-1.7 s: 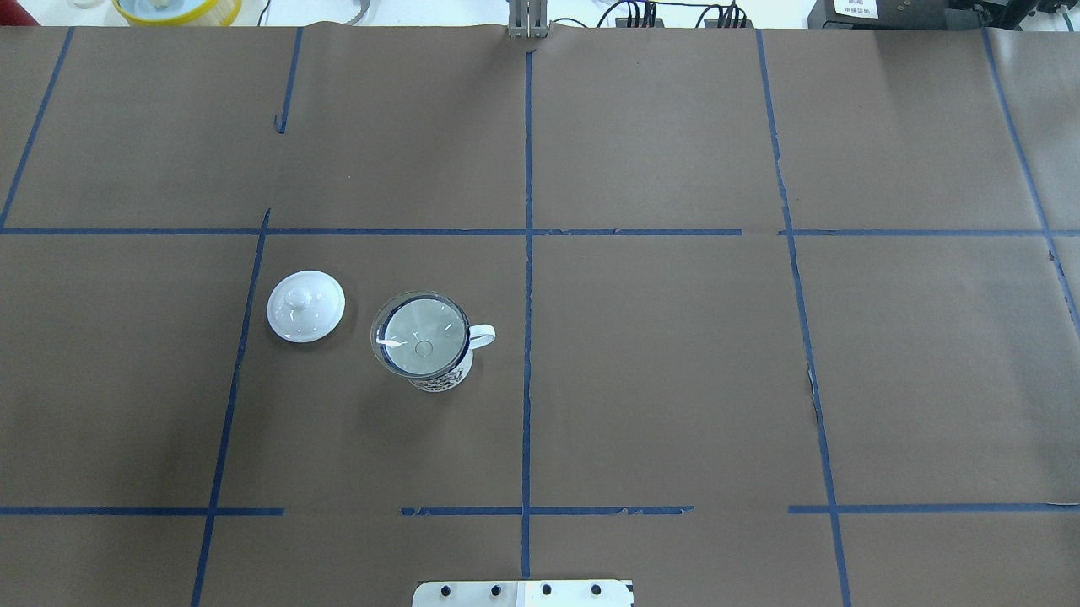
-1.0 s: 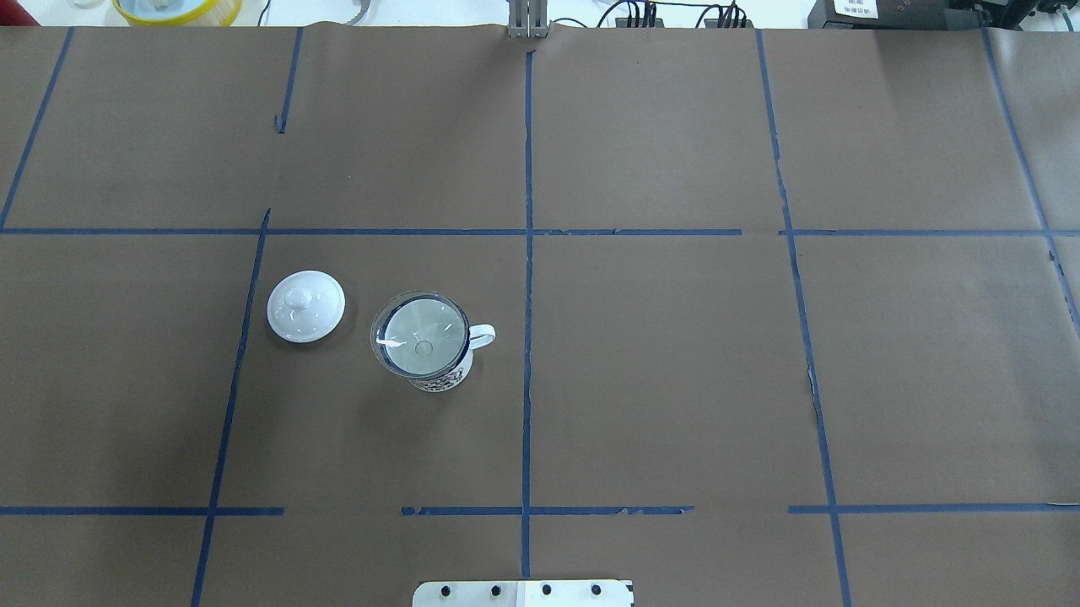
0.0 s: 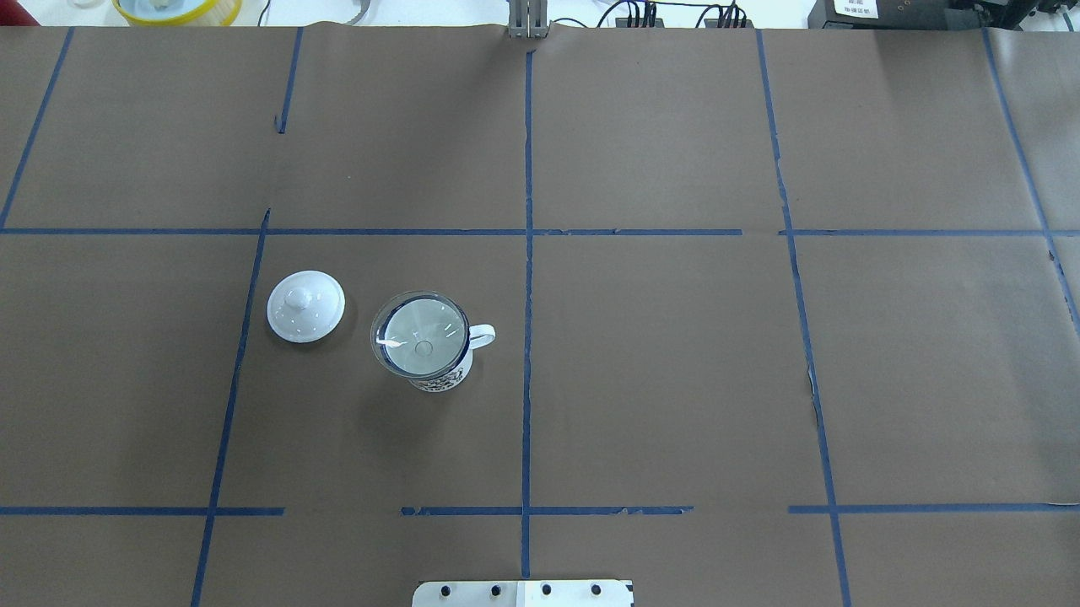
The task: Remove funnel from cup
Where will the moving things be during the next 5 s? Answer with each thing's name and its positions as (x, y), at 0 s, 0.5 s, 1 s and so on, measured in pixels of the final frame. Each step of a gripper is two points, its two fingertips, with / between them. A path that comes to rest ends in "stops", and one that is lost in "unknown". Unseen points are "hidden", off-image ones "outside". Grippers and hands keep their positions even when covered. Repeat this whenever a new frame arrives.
clear glass funnel: (420, 337) (420, 337) (420, 337) (420, 337) (420, 337) (420, 337) (420, 337) (417, 336) (411, 330) (407, 284) (405, 189)
robot's left gripper: outside (146, 120)/(211, 110) (356, 206)/(431, 186) (429, 280)/(501, 264) (436, 311)/(500, 299) (439, 315)/(489, 306) (434, 317)/(479, 309) (444, 317)/(468, 313) (454, 315)/(457, 315) (445, 292)/(447, 292) (428, 156)/(431, 154)

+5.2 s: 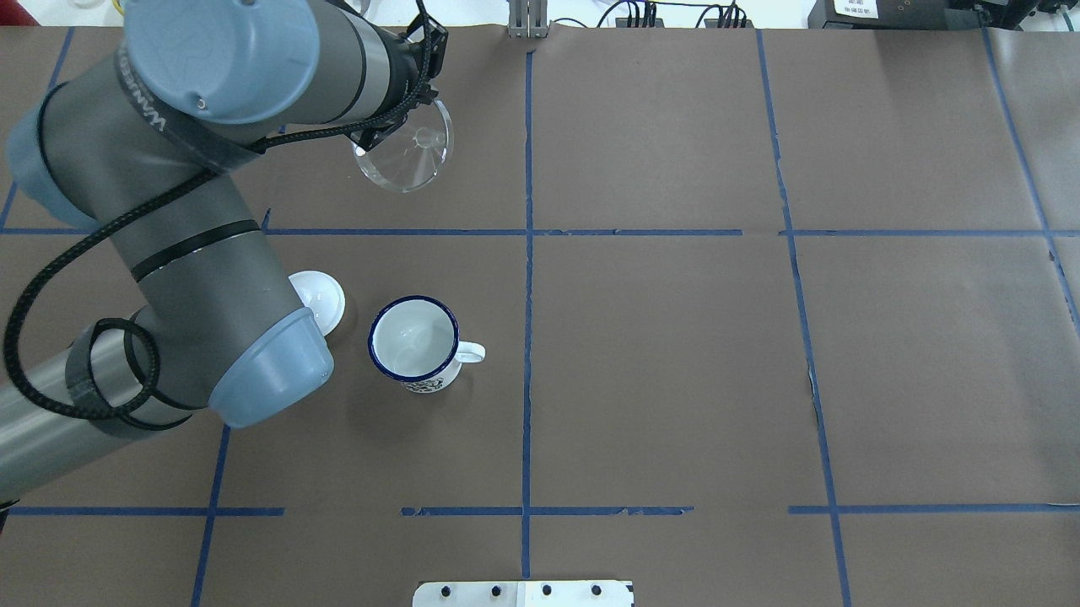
clear glass funnel: (403, 143) (384, 115) (344, 117) (342, 123) stops
robot's left gripper: (425, 95)/(426, 93) (373, 64)/(374, 62) (342, 82)/(342, 80) (340, 90)/(341, 85) (341, 97)/(351, 60) (346, 106)/(384, 56) (314, 154)/(376, 129) (251, 222)/(322, 206) (241, 286)/(306, 276) (263, 310)/(326, 302) (274, 311)/(334, 304)

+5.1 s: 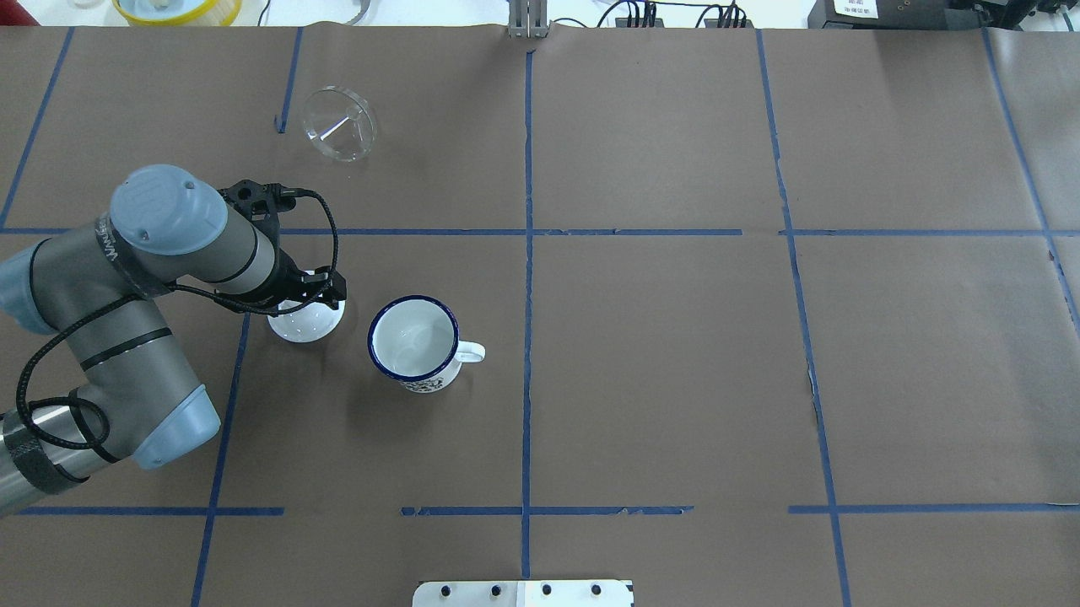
white lid with knob: (305, 305) (305, 305) (305, 305) (305, 305) (305, 305) (306, 305) (300, 292) (306, 264) (352, 254) (397, 295) (408, 312)
robot's left gripper: (277, 310)/(335, 304) (286, 307)/(329, 302) (276, 293)/(320, 288) (276, 292)/(319, 286) (277, 294)/(321, 289) (289, 294)/(312, 291) (281, 279)/(305, 276) (268, 219)/(297, 216) (330, 243)/(359, 235) (383, 286)/(410, 277) (390, 296)/(417, 287)

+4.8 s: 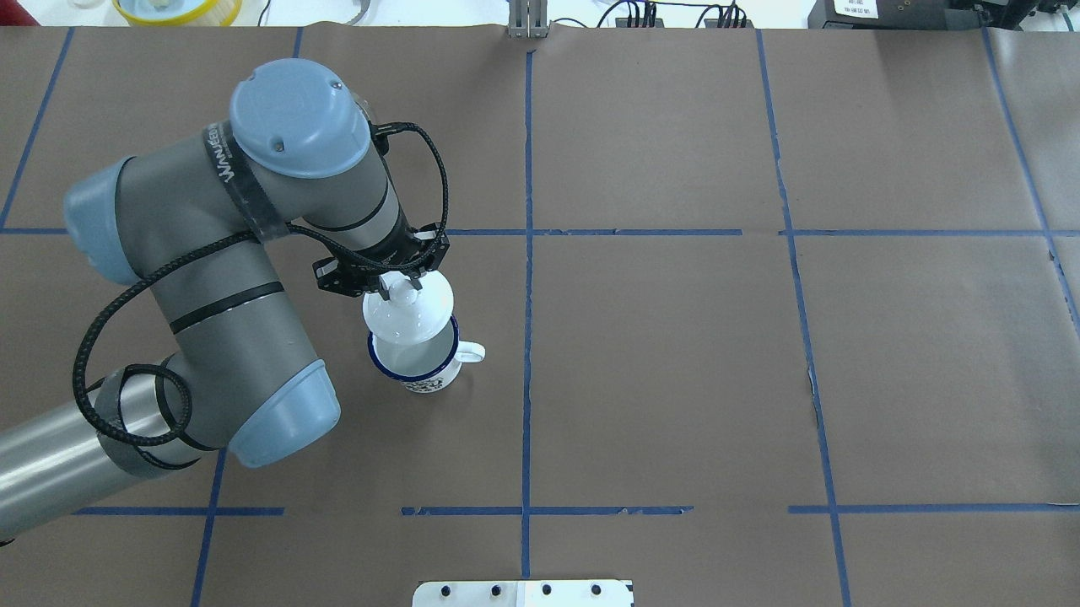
white lid with knob: (408, 307) (408, 322) (408, 328) stops
robot's left gripper: (389, 293)/(416, 284) (390, 306)/(416, 297) (389, 316)/(416, 307) (390, 318)/(417, 309) (389, 321)/(415, 312) (389, 321)/(415, 313) (389, 322)/(416, 313) (389, 322)/(416, 313) (381, 323)/(421, 310) (338, 298)/(413, 280) (133, 167)/(216, 173)

